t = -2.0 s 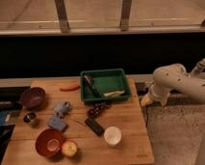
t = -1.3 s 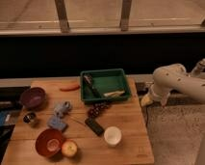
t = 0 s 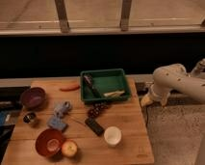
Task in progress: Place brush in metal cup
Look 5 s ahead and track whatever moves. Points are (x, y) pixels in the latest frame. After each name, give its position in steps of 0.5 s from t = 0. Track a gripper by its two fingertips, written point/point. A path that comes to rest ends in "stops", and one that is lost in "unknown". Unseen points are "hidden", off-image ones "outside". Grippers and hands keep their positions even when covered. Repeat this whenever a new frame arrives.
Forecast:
robot's right gripper: (142, 105)/(159, 103) (138, 101)/(155, 99) (121, 91)/(137, 85) (104, 86)/(118, 76) (105, 86)/(118, 77) (109, 87)/(122, 78) (95, 84)/(106, 73) (92, 83)/(103, 72) (89, 85)/(99, 74) (81, 90)/(91, 80) (83, 92)/(93, 84)

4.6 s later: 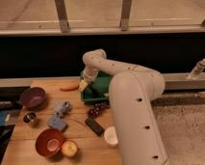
black-handled brush: (92, 86) (92, 87) (92, 87) (92, 87) (92, 87) (92, 87) (92, 87) (92, 87) (92, 87) (96, 85) (98, 84)
green plastic tray: (105, 86) (105, 87) (105, 87) (105, 87) (105, 87) (105, 87) (105, 87) (105, 87) (106, 86) (108, 84) (110, 83)
pale wooden utensil: (114, 94) (115, 94) (115, 94) (115, 94) (115, 94) (115, 94) (115, 94) (115, 94) (115, 93) (119, 90) (120, 89)
robot's right gripper: (81, 91)/(91, 81) (83, 92)/(93, 84) (83, 92)/(93, 83) (83, 92)/(93, 83) (83, 92)/(93, 83) (83, 92)/(93, 83) (83, 92)/(93, 83) (83, 92)/(93, 83) (85, 90)/(91, 85) (83, 92)/(93, 83) (83, 85)/(95, 74)

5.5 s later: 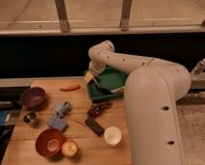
black-handled brush: (100, 84) (100, 84) (100, 84) (100, 84) (100, 84) (100, 84) (100, 84) (101, 79) (102, 74) (90, 73) (77, 74)
robot's right gripper: (86, 83)/(99, 71) (95, 85)/(108, 76) (95, 89)/(108, 81) (92, 91)/(104, 83) (94, 90)/(98, 88) (96, 89)/(97, 88) (96, 89)/(97, 88) (98, 81)/(99, 80) (98, 76)/(99, 75) (85, 77)/(86, 76) (73, 79)/(74, 78)

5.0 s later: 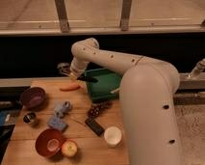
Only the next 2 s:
black-handled brush: (77, 74) (65, 81) (64, 81) (58, 85) (51, 90)
robot's right gripper: (73, 79)/(74, 78) (62, 87)/(63, 86) (62, 87)/(63, 86) (55, 92)/(55, 91) (47, 101)/(47, 100)

